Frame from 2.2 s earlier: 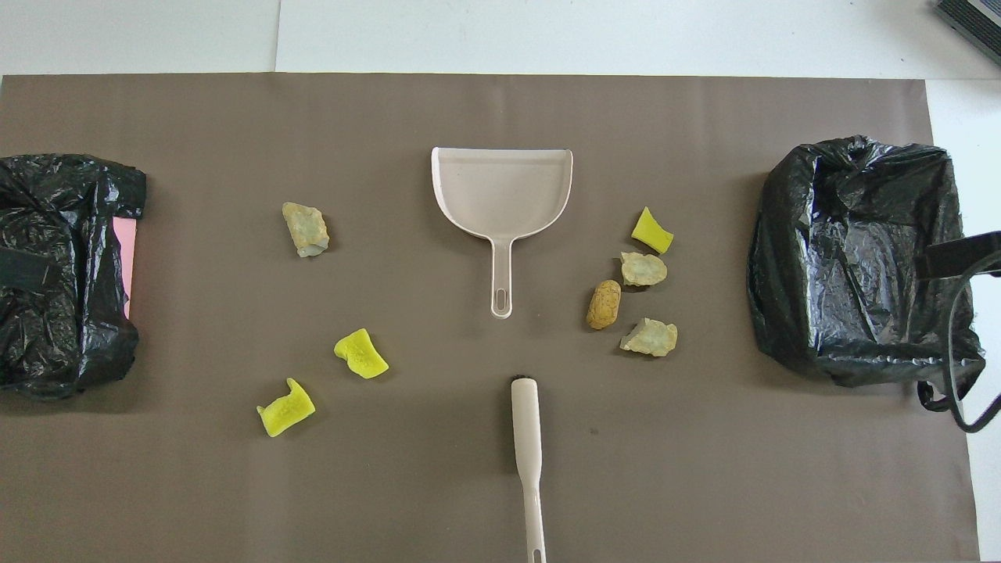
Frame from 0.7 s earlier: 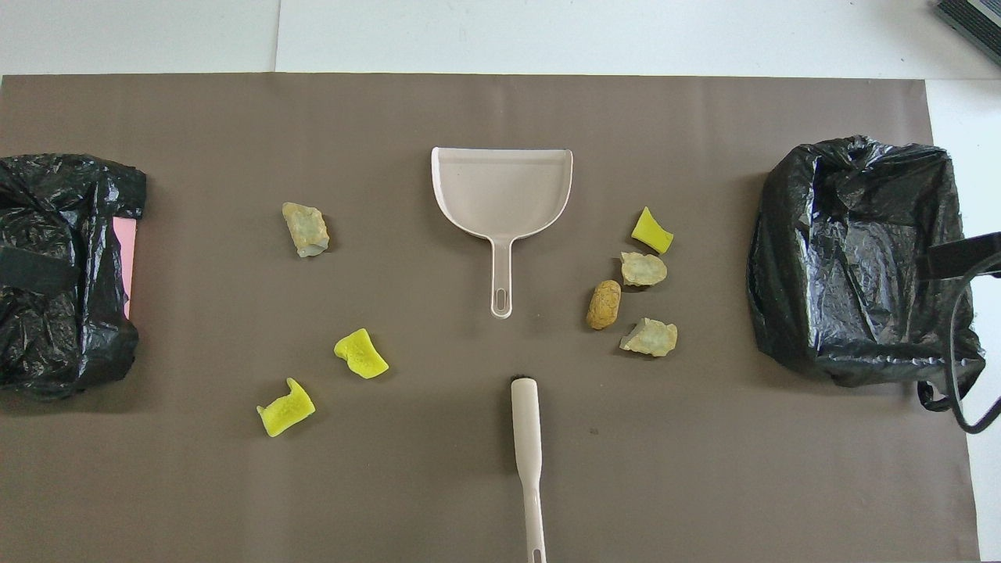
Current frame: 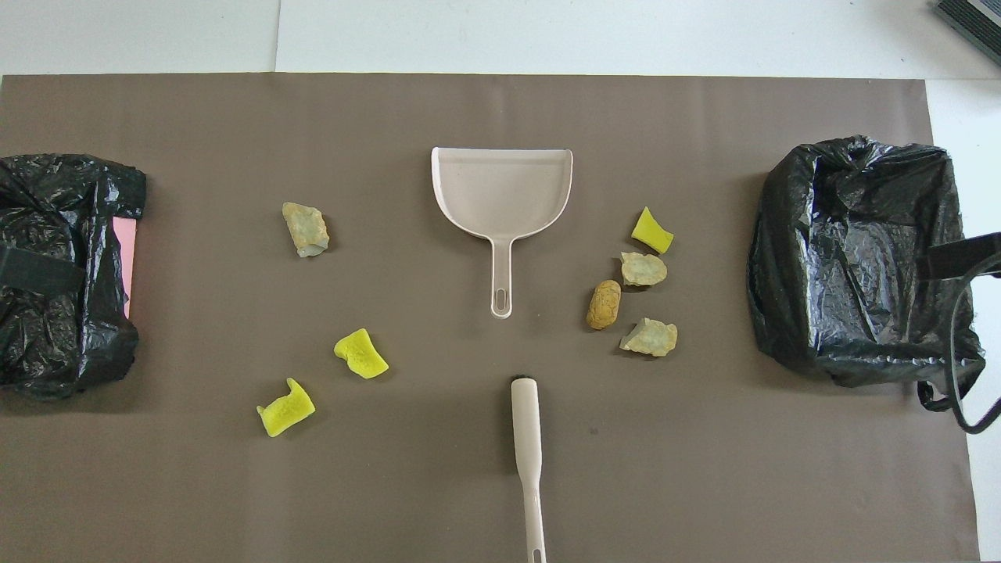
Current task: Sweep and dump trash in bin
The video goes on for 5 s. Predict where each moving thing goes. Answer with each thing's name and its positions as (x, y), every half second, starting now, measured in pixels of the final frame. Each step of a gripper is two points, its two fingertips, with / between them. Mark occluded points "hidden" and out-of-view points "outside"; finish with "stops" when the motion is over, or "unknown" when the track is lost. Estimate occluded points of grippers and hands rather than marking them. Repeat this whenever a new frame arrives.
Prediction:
robot's left gripper: (70, 279)/outside (74, 280)/outside (70, 279)/outside (83, 281)/outside (175, 313)/(81, 289) (267, 378)/(178, 356) (331, 411)/(247, 390) (453, 457)/(374, 444) (541, 520)/(470, 511) (562, 517)/(498, 510) (557, 529)/(496, 520)
robot's right gripper: outside/(927, 267) outside/(928, 269) (972, 270)/(884, 279) (909, 245)/(830, 256) (885, 245)/(809, 257) (885, 245)/(808, 258) (829, 241)/(755, 251) (716, 236)/(650, 237) (637, 212)/(574, 213) (567, 225)/(507, 227) (546, 242)/(487, 245)

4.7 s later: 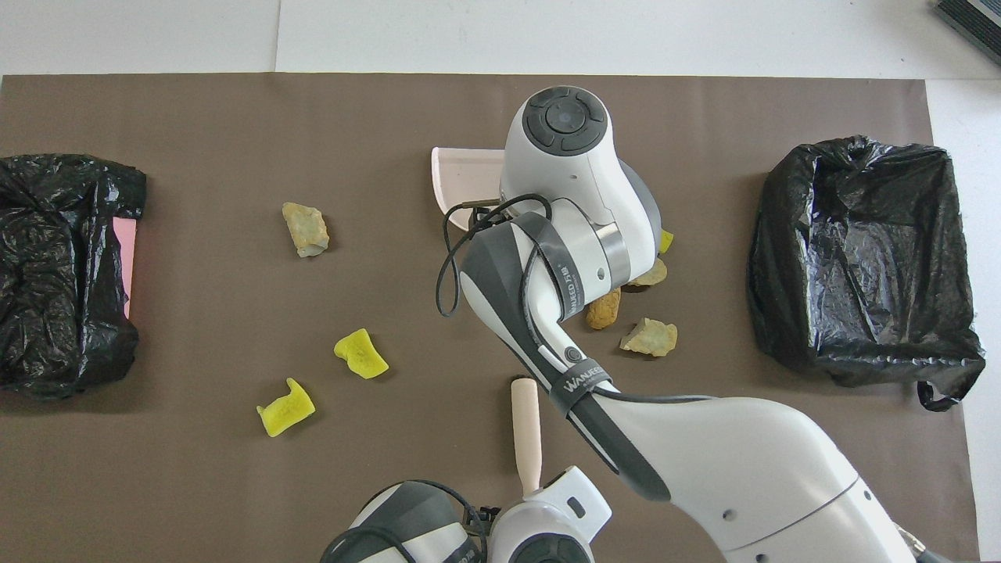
beige dustpan: (502, 206) (502, 206) (502, 206) (495, 204) (496, 192) (514, 208) (511, 295) (502, 346) (489, 366) stops
beige hand brush: (529, 466) (529, 466) (529, 465) (503, 461) (430, 435) (345, 367) (256, 281) (233, 239) (249, 258) (276, 307) (322, 356)
large beige stone: (307, 228) (307, 228) (307, 228) (307, 228) (307, 228) (307, 228) (307, 228) (307, 228) (320, 246) (354, 270) (393, 291)
yellow sponge scrap: (361, 353) (361, 353) (361, 353) (361, 353) (361, 353) (361, 353) (361, 353) (361, 353) (361, 353) (361, 353) (387, 368)
robot's left gripper: (553, 520)/(491, 513) (557, 530)/(499, 521) (536, 523)/(519, 521) (512, 519)/(495, 516) (434, 498)/(416, 495) (332, 410)/(313, 409) (236, 328)/(218, 325) (219, 277)/(202, 273) (232, 297)/(218, 289) (246, 353)/(233, 344) (297, 406)/(284, 397)
robot's right gripper: (552, 236)/(492, 238) (541, 250)/(483, 254) (538, 261)/(482, 268) (513, 271)/(489, 273) (538, 248)/(520, 256) (610, 241)/(597, 257) (593, 310)/(587, 331) (587, 348)/(584, 370) (573, 367)/(570, 388) (565, 371)/(561, 392) (565, 371)/(561, 392)

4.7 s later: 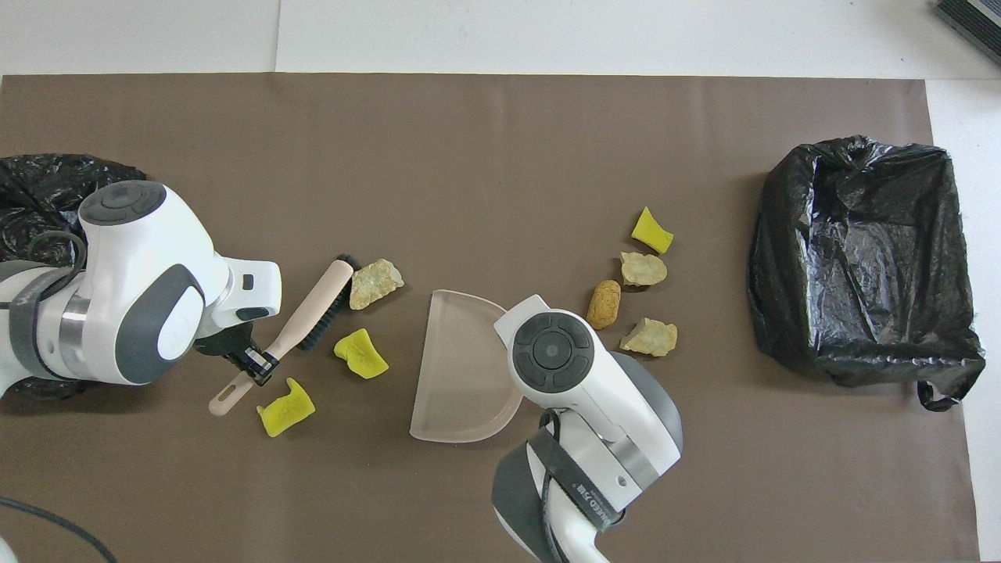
beige hand brush: (291, 332) (345, 374) (377, 410) (309, 430) (246, 450) (233, 480) (275, 446) (359, 402) (421, 400) (444, 407) (407, 414)
large beige stone: (375, 283) (406, 297) (427, 310) (428, 310) (429, 310) (429, 310) (429, 310) (430, 310) (460, 310) (486, 325) (482, 331)
yellow sponge scrap: (361, 353) (406, 379) (441, 402) (443, 398) (444, 396) (444, 396) (444, 396) (445, 396) (459, 401) (482, 408) (463, 408)
yellow sponge scrap with hooked tip: (286, 410) hidden hidden hidden (286, 410) (287, 409) (307, 398) (386, 353) (451, 351) (478, 366) (463, 366)
robot's left gripper: (262, 377)/(250, 368) (325, 427)/(312, 417) (357, 460)/(343, 450) (313, 494)/(296, 487) (250, 499)/(229, 502) (244, 526)/(223, 534) (307, 484)/(290, 493) (387, 439)/(371, 445) (430, 447)/(413, 446) (443, 454)/(426, 450) (409, 462)/(391, 459)

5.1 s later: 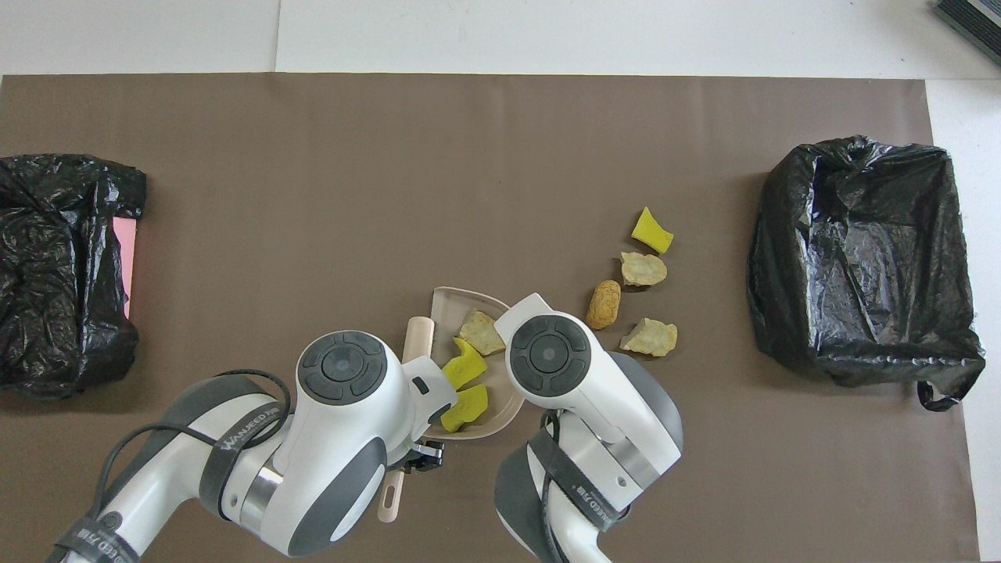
beige dustpan: (485, 366) (506, 357) (637, 297) (795, 251) (928, 236) (945, 243) (954, 263) (980, 274) (812, 234) (649, 199) (532, 195)
beige hand brush: (407, 414) (388, 425) (420, 470) (440, 500) stops
large beige stone: (482, 332) (503, 322) (641, 262) (804, 219) (933, 206) (912, 217) (857, 248) (863, 239) hidden hidden (863, 246)
yellow sponge scrap: (463, 408) (480, 397) (600, 340) (751, 295) (885, 280) (896, 294) (882, 321) (882, 314) hidden hidden (882, 314)
yellow sponge scrap with hooked tip: (463, 366) (478, 357) (604, 296) (759, 250) (889, 238) (881, 259) (843, 296) (845, 299) hidden hidden (845, 299)
robot's left gripper: (408, 463)/(391, 461) (397, 472)/(379, 473) (433, 524)/(415, 526) outside outside (490, 438)/(426, 441) (391, 317)/(318, 303) (219, 256)/(128, 233) (124, 272)/(26, 252) (102, 272)/(4, 251) (88, 257)/outside
robot's right gripper: (568, 366)/(566, 387) (588, 355)/(586, 376) (703, 317)/(698, 341) (919, 284)/(908, 307) outside outside outside outside (965, 241)/(954, 270) (727, 260)/(707, 279) (557, 270)/(534, 275)

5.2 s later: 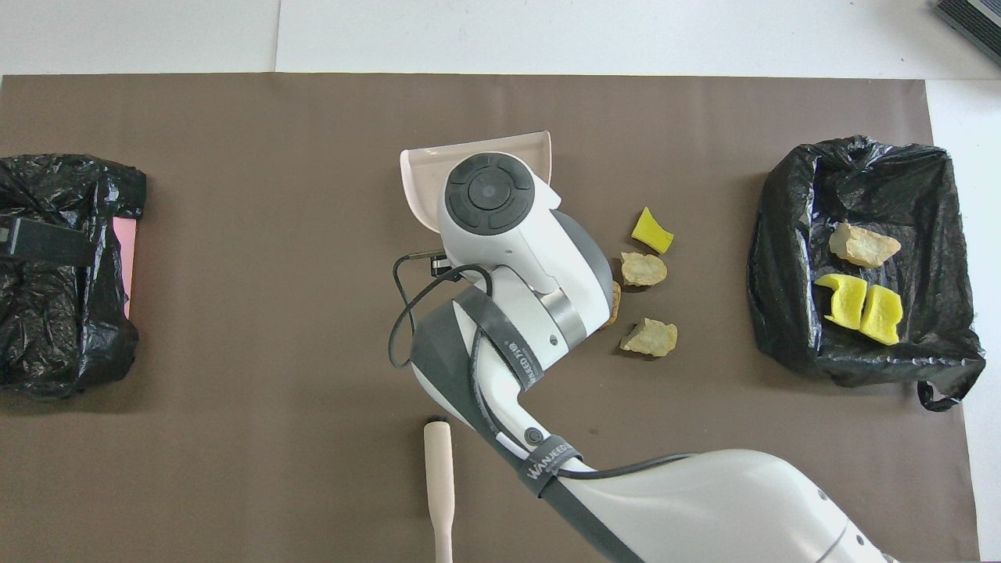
beige dustpan: (480, 199) (437, 214) (438, 220) (438, 221) (438, 221) (438, 221) (438, 221) (438, 221) (438, 221) (441, 216) (440, 200)
beige hand brush: (440, 505) (440, 505) (440, 505) (440, 505) (440, 505) (440, 505) (440, 505) (444, 504) (461, 496) (528, 444) (626, 341)
robot's left gripper: (83, 253)/outside (79, 252)/outside (79, 252)/outside (85, 255)/outside (122, 247)/(27, 234) (326, 220)/(250, 208) (452, 265)/(390, 256) (455, 282)/(397, 274) (464, 281)/(411, 277) (452, 281)/(423, 279) (431, 270)/(413, 266)
robot's right gripper: (498, 272)/(477, 273) (445, 284)/(425, 284) (470, 293)/(412, 296) (477, 379)/(413, 382) (483, 524)/(419, 534) outside outside outside outside (541, 522)/(523, 526) (643, 393)/(626, 395)

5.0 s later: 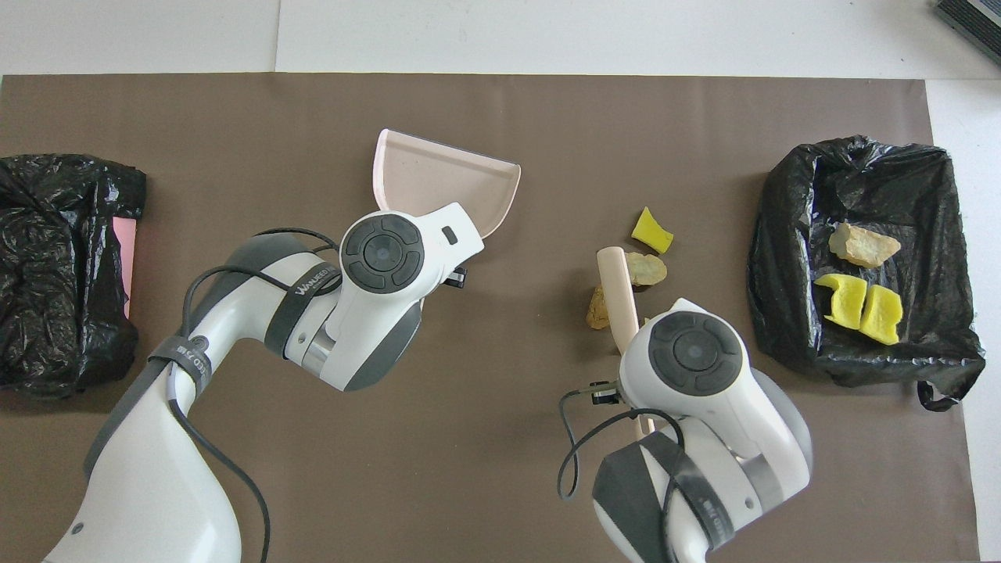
beige dustpan: (440, 200) (438, 229) (459, 281) (472, 307) (474, 322) (473, 327) (470, 331) (468, 329) (466, 319) stops
beige hand brush: (627, 339) (720, 296) (683, 333) (672, 344) (690, 348) (618, 358) (545, 359) (588, 326) (714, 259) (678, 269) (585, 305)
small yellow sponge wedge: (652, 231) (652, 231) (648, 233) (648, 233) (648, 233) (648, 233) (648, 233) (648, 233) (648, 233) (627, 245) (537, 284)
small pale stone: (643, 269) (643, 269) (634, 271) (612, 269) (606, 267) (580, 257) (571, 257) (571, 260) (572, 261) (572, 261) (501, 298)
angular pale stone: hidden (649, 338) (648, 338) (623, 349) (614, 351) (577, 363) (528, 374) (504, 366) (508, 347) stops
orange-brown oval stone: (604, 305) (604, 305) (604, 305) (597, 305) (590, 305) (555, 305) (492, 306) (457, 303) (451, 295) stops
robot's left gripper: (431, 270)/(413, 266) (399, 292)/(384, 279) (389, 316)/(382, 297) (400, 331)/(396, 312) (404, 347)/(401, 328) (403, 351)/(399, 332) (398, 357)/(395, 338) stops
robot's right gripper: (644, 392)/(627, 394) (738, 345)/(720, 347) (707, 379)/(690, 382) (688, 391)/(672, 394) (725, 400)/(708, 403) (652, 406)/(636, 409) (536, 417)/(521, 419) (612, 388)/(595, 392) (755, 304)/(738, 311) (710, 301)/(696, 309) (605, 344)/(592, 352)

